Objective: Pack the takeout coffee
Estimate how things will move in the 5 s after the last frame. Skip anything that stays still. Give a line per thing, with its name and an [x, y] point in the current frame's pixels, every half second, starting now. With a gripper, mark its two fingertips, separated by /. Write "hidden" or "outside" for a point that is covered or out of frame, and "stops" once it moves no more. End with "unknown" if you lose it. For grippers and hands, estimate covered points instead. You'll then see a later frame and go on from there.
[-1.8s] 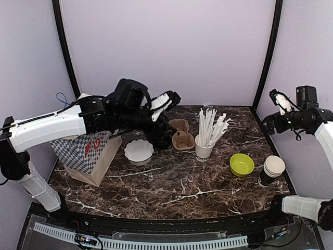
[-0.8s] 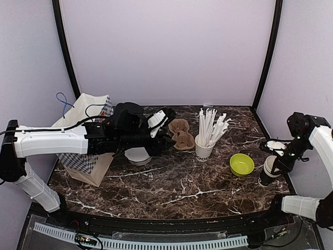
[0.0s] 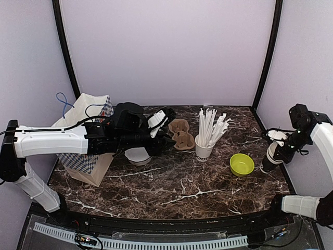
black paper coffee cup: [273, 156] [270, 148] [268, 140] [265, 137] [254, 148] [230, 168] [200, 176] [187, 180] stops
black paper coffee cup: [271, 159] [268, 151] [264, 150] stops
robot's left gripper: [167, 131]/[175, 143] [167, 131]/[175, 143] [168, 132]/[176, 144] [168, 133]/[176, 145] [154, 117]/[165, 126] [150, 109]/[162, 116] [150, 114]/[162, 121] [150, 121]/[160, 129] [152, 121]/[161, 126] [151, 134]/[158, 137] [153, 138]/[156, 139]
robot's right gripper: [275, 158]/[275, 157] [273, 144]/[273, 143] [270, 138]/[270, 138] [272, 125]/[272, 125] [258, 151]/[258, 151] [243, 173]/[243, 172] [206, 185]/[206, 184] [192, 187]/[192, 187] [194, 187]/[190, 179] [203, 161]/[201, 152] [202, 162]/[201, 154]

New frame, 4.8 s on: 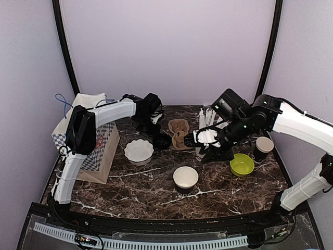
black plastic lid: [162, 140] [163, 138] [164, 129] [166, 96] [163, 86] [163, 80] [165, 82] [165, 82] [170, 88] [181, 115] [188, 147]
robot's left gripper: [152, 138]/[158, 140] [154, 137]/[156, 138] [157, 130]/[159, 130] [160, 93]/[161, 93] [160, 88]/[160, 88] [161, 82]/[161, 81] [163, 84]/[163, 83] [163, 84]/[164, 83] [163, 88]/[166, 87] [140, 91]/[148, 93] [134, 95]/[143, 98]
robot's right gripper: [203, 162]/[201, 153] [202, 164]/[201, 156] [201, 155]/[200, 147] [192, 78]/[199, 70] [179, 81]/[178, 84] [173, 82]/[170, 88] [168, 83]/[165, 88] [168, 82]/[165, 88] [167, 84]/[166, 87] [186, 118]/[188, 106] [192, 162]/[189, 147]

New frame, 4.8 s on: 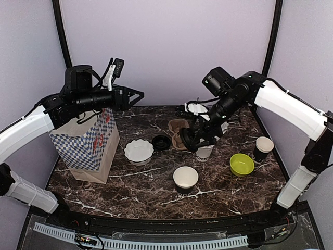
black plastic lid: [188, 139] [188, 157] [187, 170] [186, 174] stops
robot's left gripper: [135, 92]/[144, 95] [133, 97]/[142, 100] [132, 99]/[141, 103] [132, 103]/[141, 106] [132, 104]/[142, 108] [136, 110]/[146, 113] [160, 145]/[168, 148] [167, 162]/[175, 164] [173, 167]/[181, 168] [174, 171]/[180, 173] [175, 173]/[180, 174]
robot's right gripper: [192, 147]/[191, 132] [191, 173]/[188, 158] [192, 177]/[188, 161] [191, 180]/[187, 165] [189, 186]/[185, 165] [190, 180]/[185, 156] [216, 175]/[213, 152] [213, 183]/[214, 171] [206, 175]/[207, 169] [202, 176]/[203, 171] [199, 181]/[201, 177]

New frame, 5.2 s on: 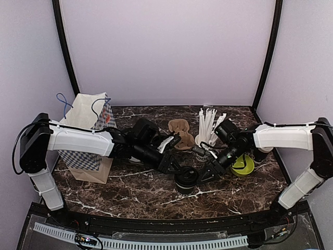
black paper coffee cup: [186, 181] [186, 181] [186, 181] [186, 180] [186, 180] [186, 180] [186, 181] [204, 167] [225, 151] [242, 138] [241, 139]
black plastic lid: [186, 176] [186, 176] [186, 177] [186, 176] [186, 176] [186, 176] [187, 175] [206, 161] [228, 144] [245, 131] [244, 132]
lime green bowl: [242, 165] [242, 165] [242, 165] [242, 165] [242, 165] [242, 165] [242, 165] [244, 163] [247, 161] [249, 159] [249, 159]
robot's left gripper: [176, 173]/[181, 174] [176, 175]/[180, 176] [176, 172]/[181, 174] [170, 169]/[178, 174] [165, 141]/[176, 149] [143, 131]/[159, 137] [140, 132]/[156, 138] [135, 124]/[151, 129] [137, 122]/[153, 127] [136, 127]/[151, 132] [135, 129]/[150, 134]
robot's right gripper: [198, 183]/[199, 179] [197, 183]/[199, 181] [197, 184]/[199, 180] [202, 181]/[202, 171] [195, 182]/[193, 166] [189, 184]/[188, 165] [188, 182]/[187, 166] [218, 179]/[216, 163] [239, 157]/[243, 145] [245, 132]/[251, 125] [241, 132]/[249, 127]

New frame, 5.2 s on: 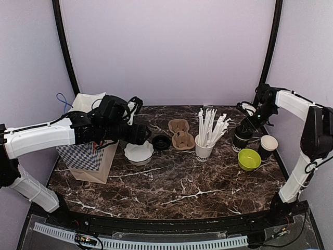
black paper coffee cup: [267, 147] [267, 147] [267, 147] [268, 145] [265, 144] [244, 163] [223, 182] [196, 178] [186, 180] stops
robot's left gripper: [136, 129]/[151, 134] [137, 130]/[151, 134] [137, 129]/[151, 135] [137, 131]/[151, 137] [139, 129]/[153, 135] [138, 117]/[153, 123] [135, 117]/[150, 122] [137, 122]/[151, 129] [139, 128]/[151, 135] [151, 132]/[159, 137] [147, 134]/[156, 137]
robot's right gripper: [241, 133]/[249, 128] [244, 130]/[256, 122] [262, 144]/[269, 138] [264, 147]/[264, 146] [270, 131]/[270, 131] [255, 156]/[255, 156] [232, 181]/[232, 181] [199, 183]/[199, 182] [190, 185]/[189, 184] [191, 191]/[186, 178] [202, 165]/[199, 149]

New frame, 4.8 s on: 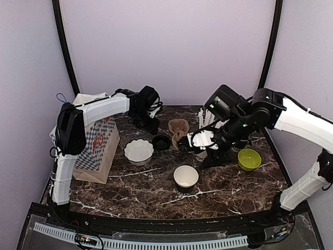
black plastic lid: [161, 143] [161, 143] [161, 143] [163, 124] [162, 88] [160, 92] [161, 93] [165, 96] [166, 95] [168, 98] [171, 100]
robot's left gripper: [148, 130]/[157, 134] [149, 138]/[157, 141] [153, 140]/[156, 141] [157, 125]/[159, 125] [157, 87]/[158, 87] [156, 89]/[156, 90] [159, 89]/[160, 89] [163, 91]/[164, 92] [165, 91]/[165, 92] [165, 90]/[166, 90] [160, 91]/[164, 95]
robot's right gripper: [200, 169]/[196, 154] [203, 163]/[200, 148] [203, 164]/[201, 149] [202, 134]/[205, 116] [195, 82]/[204, 74] [182, 90]/[176, 100] [176, 91]/[167, 102] [174, 91]/[165, 102] [173, 90]/[165, 101] [171, 92]/[165, 101] [168, 98]/[166, 102]

